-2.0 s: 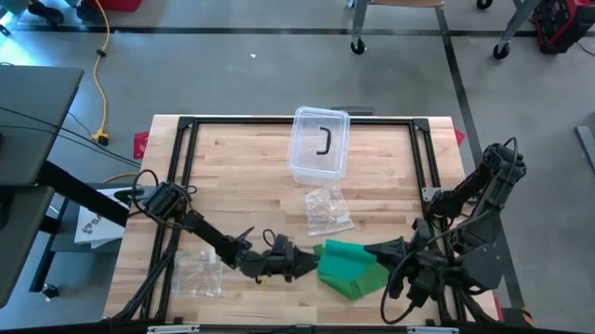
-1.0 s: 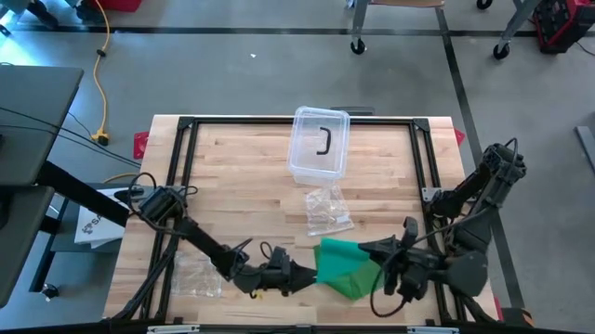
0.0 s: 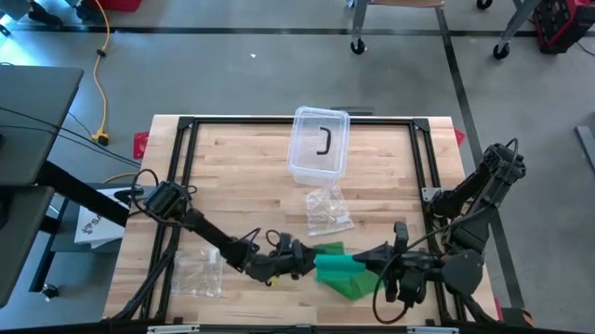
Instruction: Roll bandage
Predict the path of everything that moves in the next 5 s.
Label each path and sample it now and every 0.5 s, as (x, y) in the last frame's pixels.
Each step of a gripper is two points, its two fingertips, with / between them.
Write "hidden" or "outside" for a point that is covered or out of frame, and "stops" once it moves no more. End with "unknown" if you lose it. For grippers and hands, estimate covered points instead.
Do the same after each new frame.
teal bandage: (339, 266) (339, 261) (334, 238) (327, 251) (321, 276) (312, 289) (311, 290) (312, 294) (313, 297) (314, 301) (315, 292)
robot's left gripper: (324, 260)/(327, 253) (318, 267)/(320, 262) (319, 263)/(321, 257) (320, 252)/(323, 248) (317, 267)/(320, 263) (305, 288)/(309, 285) (298, 288)/(303, 285) (290, 294)/(296, 297) (298, 266)/(305, 275) (293, 255)/(297, 269) (307, 259)/(309, 273)
robot's right gripper: (353, 259)/(353, 259) (355, 236)/(355, 236) (346, 224)/(346, 224) (331, 252)/(331, 251) (330, 281)/(330, 281) (319, 296)/(319, 296) (314, 305)/(314, 304) (325, 332)/(325, 332) (327, 332)/(327, 332) (316, 317)/(316, 317) (317, 317)/(317, 316)

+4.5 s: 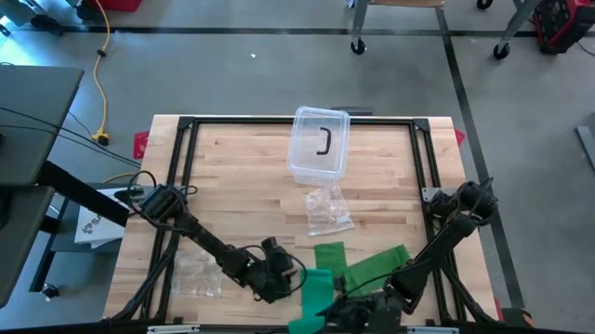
teal bandage: (314, 301) (315, 292) (316, 283) (314, 282) (310, 286) (306, 290) (310, 291) (319, 291) (327, 291) (333, 289) (337, 286)
robot's left gripper: (293, 255)/(297, 269) (307, 259)/(309, 273) (306, 242)/(306, 243) (300, 223)/(300, 223) (284, 280)/(284, 280) (281, 332)/(281, 332) outside outside (310, 305)/(309, 309) (295, 284)/(296, 295) (306, 275)/(309, 280)
robot's right gripper: (316, 317)/(316, 317) (317, 317)/(317, 316) (320, 308)/(320, 307) (323, 289)/(323, 289) (324, 273)/(324, 273) (315, 262)/(315, 262) (328, 268)/(328, 267) (335, 251)/(336, 251) (343, 263)/(343, 263) (349, 276)/(349, 275) (348, 278)/(348, 278)

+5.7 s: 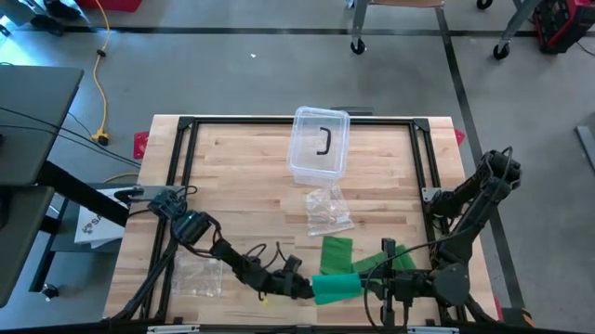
teal bandage: (337, 288) (337, 286) (337, 288) (334, 287) (322, 280) (307, 273) (297, 272) (301, 274) (303, 276) stops
robot's left gripper: (327, 291)/(325, 290) (328, 295)/(325, 294) (333, 302)/(331, 302) (328, 277)/(328, 277) (307, 233)/(307, 233) (286, 207)/(286, 207) (280, 246)/(280, 246) (281, 234)/(281, 234) (274, 234)/(274, 234) (283, 261)/(283, 261) (289, 321)/(289, 321)
robot's right gripper: (348, 278)/(348, 278) (348, 278)/(348, 278) (348, 278)/(348, 278) (349, 293)/(349, 293) (338, 322)/(338, 321) (328, 321)/(327, 320) (315, 294)/(315, 293) (328, 309)/(328, 309) (332, 310)/(332, 310) (321, 292)/(321, 291) (319, 264)/(319, 264)

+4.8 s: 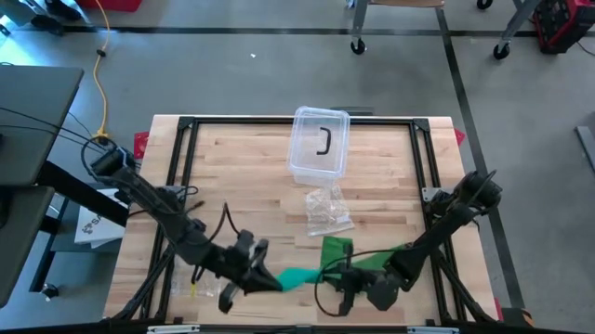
teal bandage: (299, 277) (315, 278) (329, 280) (336, 285) (336, 285) (335, 285) (337, 294) (335, 309) (335, 307) (334, 298) (333, 289)
robot's left gripper: (283, 292)/(283, 292) (313, 332)/(313, 332) (319, 297)/(319, 304) (299, 279)/(302, 294) (317, 276)/(319, 291) (325, 282)/(326, 298) (328, 273)/(329, 274) (329, 287)/(329, 289) (322, 301)/(319, 319) (320, 297)/(318, 317) (315, 291)/(315, 310)
robot's right gripper: (314, 273)/(314, 273) (330, 262)/(330, 261) (340, 270)/(340, 270) (348, 280)/(348, 280) (346, 280)/(346, 279) (345, 278)/(345, 278) (348, 294)/(348, 294) (345, 302)/(345, 302) (345, 299)/(345, 299) (344, 290)/(344, 290) (345, 279)/(345, 278)

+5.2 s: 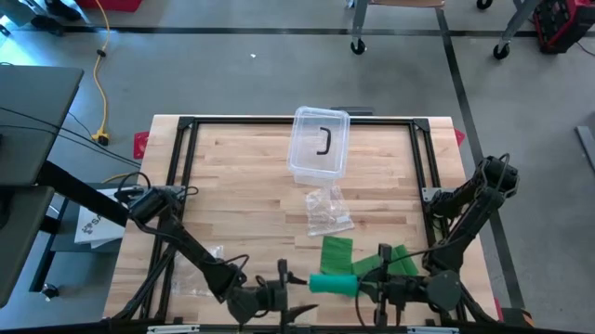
teal bandage: (333, 285) (334, 296) (334, 306) (334, 308) (334, 302) (333, 297) (333, 295) (327, 293) (318, 289) stops
robot's left gripper: (317, 284)/(319, 303) (327, 272)/(329, 287) (322, 256)/(322, 256) (313, 282)/(314, 288) (313, 291)/(313, 312) (321, 284)/(320, 304) (321, 291)/(320, 298) (317, 290)/(317, 297) (304, 288)/(305, 296) (304, 287)/(304, 294) (298, 284)/(299, 291)
robot's right gripper: (344, 281)/(344, 280) (344, 281)/(344, 281) (346, 304)/(346, 303) (346, 294)/(346, 293) (345, 292)/(345, 291) (344, 291)/(344, 290) (344, 290)/(344, 287) (351, 298)/(350, 282) (359, 310)/(357, 293) (332, 303)/(330, 291) (325, 303)/(325, 302)

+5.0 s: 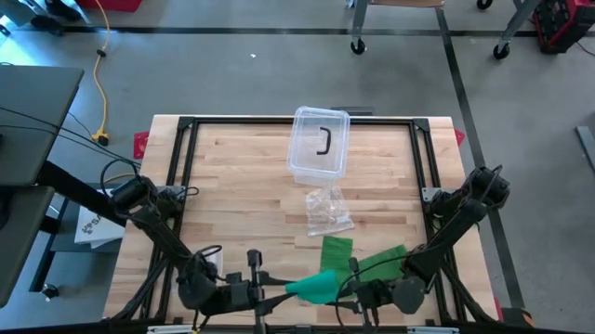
teal bandage: (314, 288) (309, 311) (309, 320) (318, 307) (324, 299) (323, 297) (320, 291) (322, 286) (324, 282) (329, 281) (329, 280)
robot's left gripper: (298, 284)/(299, 291) (289, 319)/(288, 327) (294, 317)/(293, 325) (306, 302)/(305, 310) (311, 294)/(311, 301) (314, 293)/(313, 305) (321, 281)/(320, 299) (324, 279)/(323, 296) (309, 274)/(308, 292) (307, 286)/(309, 303) (308, 280)/(310, 300)
robot's right gripper: (325, 303)/(325, 302) (353, 301)/(350, 285) (352, 306)/(349, 284) (344, 299)/(343, 278) (338, 296)/(338, 275) (333, 292)/(332, 275) (331, 289)/(330, 275) (329, 284)/(329, 271) (334, 280)/(335, 267) (340, 279)/(342, 266) (340, 280)/(342, 267)

